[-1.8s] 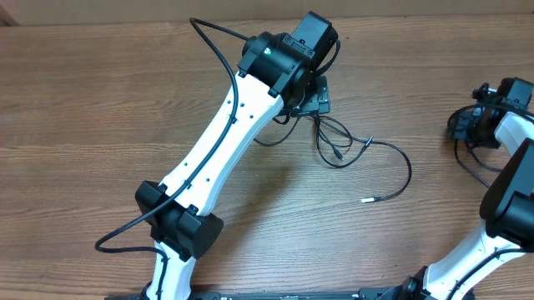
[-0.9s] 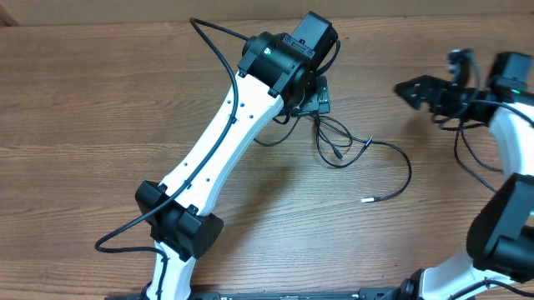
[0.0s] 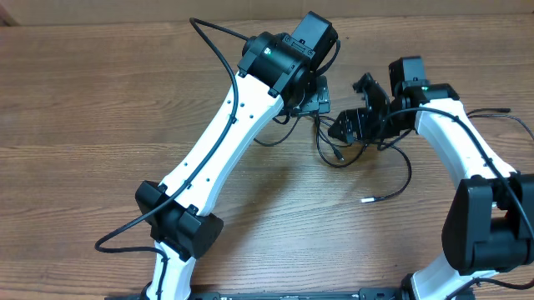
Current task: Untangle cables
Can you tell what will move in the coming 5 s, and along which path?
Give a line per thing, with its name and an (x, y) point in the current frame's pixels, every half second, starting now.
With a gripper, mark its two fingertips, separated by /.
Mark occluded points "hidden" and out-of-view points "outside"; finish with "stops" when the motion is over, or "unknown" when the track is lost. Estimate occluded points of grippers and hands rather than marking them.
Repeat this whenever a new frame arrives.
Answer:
black cable with dark plugs: (317, 135) (317, 135) (317, 135) (317, 135) (318, 131) (319, 122) (321, 114) stops
robot's right gripper: (332, 135)/(358, 132) (335, 157)/(361, 153) (342, 162)/(364, 142) (339, 163)/(355, 140) (335, 156)/(348, 134) (342, 134)/(344, 131) (357, 106)/(362, 105) (357, 112)/(395, 115) (360, 110)/(398, 114) (369, 100)/(411, 102) (371, 113)/(411, 110)

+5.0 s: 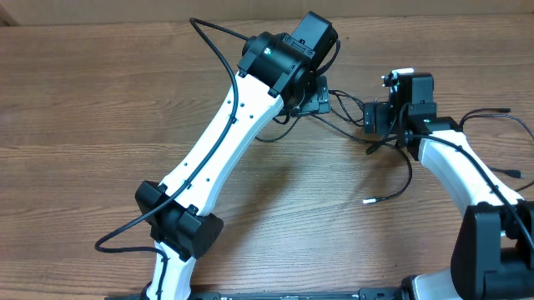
robot's right gripper: (371, 113)/(411, 110) (363, 118)/(399, 114) (359, 123)/(395, 118) (363, 122)/(402, 117) (374, 117)/(410, 116) (373, 111)/(408, 110) (371, 114)/(405, 113) (369, 117)/(402, 117) (369, 117)/(400, 118) (353, 118)/(383, 116) (360, 117)/(391, 119)

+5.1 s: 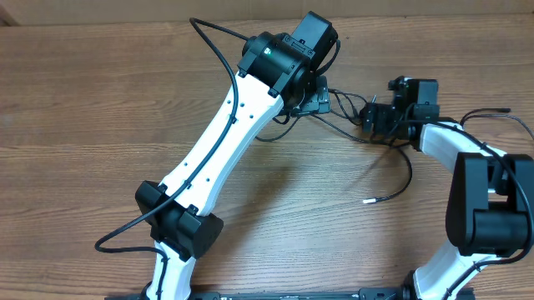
black cable with dark plugs: (324, 112) (325, 110) (326, 109) (326, 109) (326, 109) (326, 110) (325, 110) (325, 111) (324, 112) (328, 104) (333, 94)
robot's right gripper: (364, 115)/(395, 118) (368, 111)/(399, 117) (386, 122)/(391, 123) (381, 126)/(392, 128) (366, 103)/(400, 100) (353, 105)/(378, 91) (354, 107)/(371, 96) (354, 113)/(367, 106) (349, 112)/(378, 98) (360, 113)/(362, 112) (364, 101)/(364, 101)

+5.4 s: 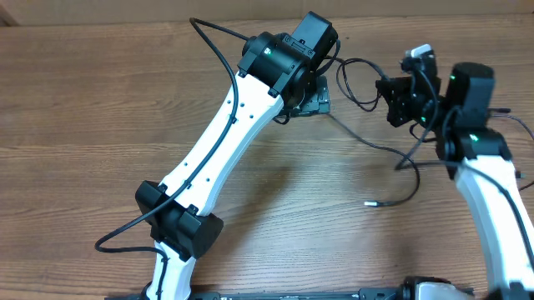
black cable with silver plug: (364, 135) (370, 146) (374, 153) (374, 153) (372, 153) (371, 154) (371, 152) (369, 148) (369, 147) (369, 149) (370, 152)
black cable with dark plugs: (337, 86) (335, 105) (333, 118) (331, 118) (325, 120) (322, 122) (318, 116) (312, 106) (309, 104) (315, 115) (324, 129)
robot's left gripper: (268, 112)/(314, 105) (269, 110)/(315, 103) (271, 114)/(317, 112) (302, 107)/(335, 130) (299, 86)/(325, 123) (289, 81)/(319, 115) (286, 72)/(322, 99) (263, 72)/(306, 87) (282, 77)/(299, 84) (293, 76)/(315, 96) (294, 87)/(303, 96)
robot's right gripper: (381, 84)/(381, 84) (381, 108)/(381, 108) (370, 116)/(370, 116) (370, 117)/(370, 117) (366, 120)/(366, 120) (360, 124)/(360, 124) (359, 126)/(359, 126) (357, 130)/(357, 130) (356, 131)/(356, 131) (356, 131)/(356, 131) (361, 145)/(372, 139)

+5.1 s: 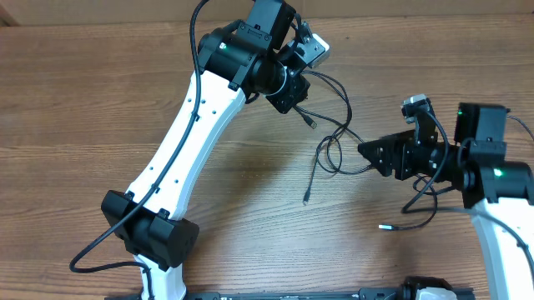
black cable with silver plug: (370, 152) (370, 152) (368, 152) (368, 152) (370, 155) (369, 153) (366, 150) (363, 148) (357, 153) (351, 157) (351, 158)
black cable with dark plugs: (325, 132) (324, 132) (322, 131) (323, 132) (330, 140) (331, 124) (330, 100) (327, 83) (316, 98) (303, 129) (305, 138)
robot's left gripper: (293, 87)/(303, 97) (283, 91)/(298, 103) (260, 88)/(280, 97) (252, 89)/(270, 96) (255, 92)/(266, 96) (279, 102)/(279, 102) (292, 96)/(292, 96) (309, 87)/(311, 96) (292, 64)/(293, 81) (295, 55)/(297, 83) (276, 64)/(287, 85)
robot's right gripper: (362, 149)/(380, 142) (351, 150)/(379, 146) (318, 166)/(338, 156) (322, 167)/(328, 164) (326, 182)/(326, 182) (324, 145)/(324, 145) (345, 75)/(345, 75) (351, 29)/(351, 29) (347, 40)/(347, 40) (339, 48)/(339, 48) (329, 81)/(328, 82)

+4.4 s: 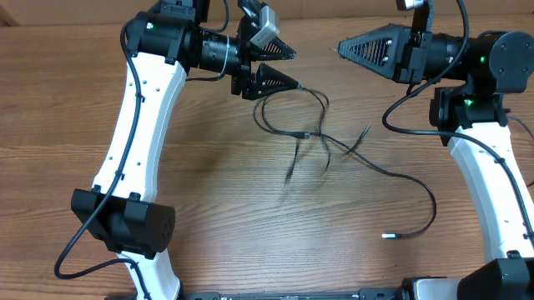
black cable with dark plugs: (302, 127) (305, 138) (305, 138) (305, 138) (305, 138) (308, 143) (314, 120) (317, 109) (316, 117) (319, 115) (321, 113)
robot's left gripper: (295, 56)/(297, 83) (282, 64)/(290, 85) (265, 65)/(282, 84) (259, 64)/(278, 84) (258, 64)/(277, 84) (259, 67)/(275, 84) (264, 66)/(283, 88) (284, 67)/(297, 95) (299, 62)/(310, 89) (312, 71)/(333, 95) (308, 70)/(340, 87)
robot's right gripper: (340, 46)/(340, 46) (333, 71)/(332, 71) (316, 119)/(330, 123) (314, 175)/(334, 152) (298, 197)/(309, 176) (310, 195)/(310, 195) (317, 112)/(317, 112) (354, 63)/(354, 63) stops

